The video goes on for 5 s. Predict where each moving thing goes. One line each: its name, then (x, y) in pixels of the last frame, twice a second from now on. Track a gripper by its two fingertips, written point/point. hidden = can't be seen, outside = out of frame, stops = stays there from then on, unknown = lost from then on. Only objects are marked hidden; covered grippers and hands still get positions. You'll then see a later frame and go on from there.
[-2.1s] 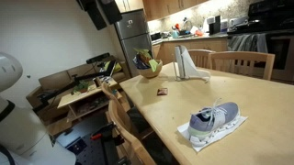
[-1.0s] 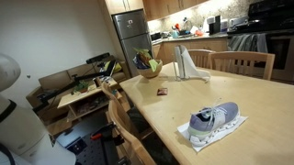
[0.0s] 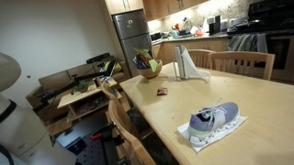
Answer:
gripper: outside outside/(182, 0) (233, 16)/(191, 32) (250, 40)/(208, 52) (265, 42)/(221, 56) (261, 49)/(222, 62) (246, 65)/(220, 77) (235, 72)/(214, 82) (221, 71)/(203, 80) (219, 77)/(200, 85) (213, 88)/(197, 94)

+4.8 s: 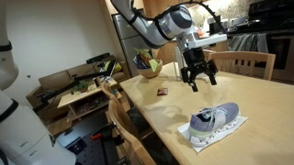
purple running shoe: (214, 123) (214, 123) (214, 123) (214, 123) (214, 123) (214, 123) (214, 123) (214, 123) (210, 120) (206, 119) (203, 119)
white paper towel sheet: (211, 130) (211, 130) (211, 130) (211, 130) (211, 130) (211, 130) (211, 130) (211, 130) (207, 126) (203, 124) (201, 124)
gripper: (214, 85)/(197, 91) (214, 90)/(200, 96) (216, 96)/(205, 101) (212, 93)/(202, 99) (209, 98)/(199, 104) (208, 104)/(197, 109) (211, 106)/(201, 112) (211, 109)/(207, 112) (205, 105)/(205, 105) (200, 101)/(200, 101) (206, 96)/(205, 96)

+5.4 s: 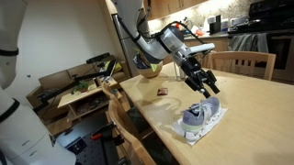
gripper: (217, 93)/(209, 97) (211, 88)/(200, 94) (206, 90)/(200, 94) (207, 91)/(201, 95) (204, 92)/(200, 98) (203, 93)/(197, 100) (205, 96)/(198, 103) (205, 100)/(201, 104) (203, 102)/(203, 102) (201, 99)/(201, 100) (201, 96)/(197, 100)

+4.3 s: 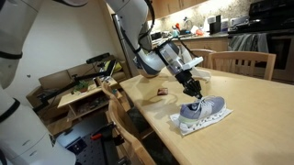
gripper: (202, 100)/(202, 101) (201, 98)/(199, 100) (201, 93)/(195, 100) (203, 91)/(195, 99) (204, 91)/(198, 98) (204, 94)/(200, 98) (205, 90)/(197, 98) (207, 92)/(198, 100) (206, 91)/(198, 99) (204, 91)/(197, 99) (206, 94)/(199, 101)

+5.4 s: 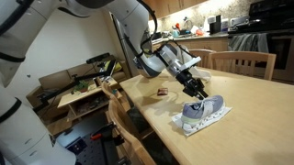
purple running shoe: (203, 113) (203, 111) (202, 109) (195, 105) (203, 108) (209, 111) stops
white paper towel sheet: (200, 118) (201, 116) (200, 114) (193, 110) (200, 113) (206, 116) stops
gripper: (206, 97)/(203, 100) (205, 99)/(205, 99) (199, 93)/(199, 93) (194, 89)/(194, 90) (202, 91)/(202, 91) (208, 96)/(208, 97) (210, 95)/(203, 100) (201, 90)/(193, 96) (194, 87)/(187, 92) (195, 87)/(189, 93) (206, 84)/(200, 92)

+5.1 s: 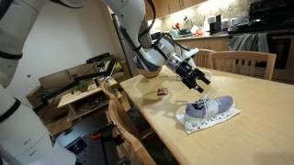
gripper: (208, 84)/(202, 92) (212, 87)/(206, 95) (211, 88)/(205, 96) (205, 83)/(200, 91) (207, 85)/(202, 93) (211, 90)/(205, 98) (212, 91)/(206, 99) (212, 92)/(205, 101) (212, 97)/(209, 102) (211, 99)/(210, 100) (206, 95)/(206, 96)

